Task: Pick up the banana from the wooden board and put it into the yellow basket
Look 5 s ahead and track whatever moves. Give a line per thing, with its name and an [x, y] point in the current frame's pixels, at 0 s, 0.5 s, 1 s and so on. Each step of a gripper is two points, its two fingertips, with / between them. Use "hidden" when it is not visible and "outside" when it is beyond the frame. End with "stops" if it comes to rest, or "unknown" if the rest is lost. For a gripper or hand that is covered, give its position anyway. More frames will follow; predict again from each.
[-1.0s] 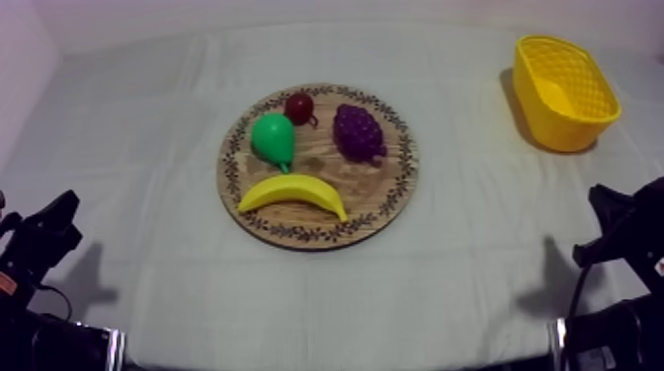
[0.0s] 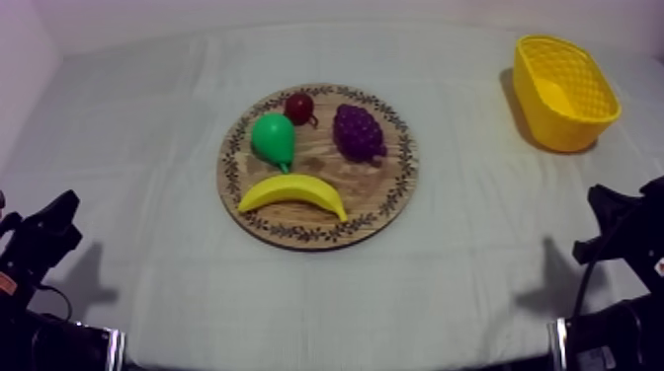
yellow toy banana: [294, 192] [294, 192] [294, 192] [294, 192] [294, 192] [294, 192] [294, 192] [294, 192] [294, 193] [302, 180] [380, 132]
robot's right gripper: [593, 191]/[593, 191] [602, 184]/[602, 184] [619, 82]/[619, 82] outside [479, 0]/outside [392, 83]/[397, 67] [343, 159]/[353, 104] [311, 196]/[319, 143] [301, 208]/[309, 162] [310, 195]/[313, 173] [373, 99]/[382, 78]

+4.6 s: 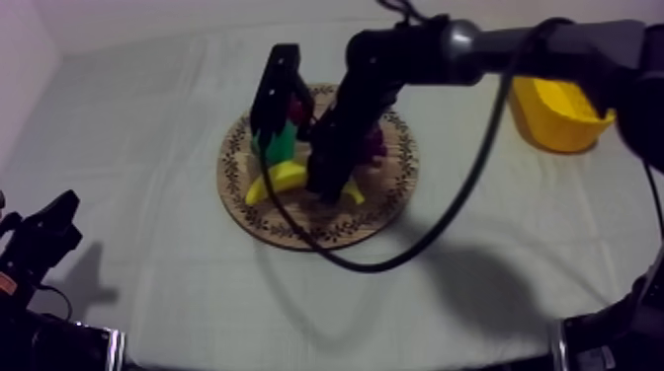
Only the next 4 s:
yellow toy banana: [304, 177] [399, 121] [494, 65] [589, 8] [574, 48] hidden hidden hidden hidden
robot's right gripper: [315, 187]/[318, 165] [398, 66]/[410, 46] outside [582, 17]/[600, 17] [572, 49]/[597, 47] [590, 44]/[623, 44] [632, 31]/[649, 34] [643, 96]/[644, 96] [606, 183]/[607, 183]

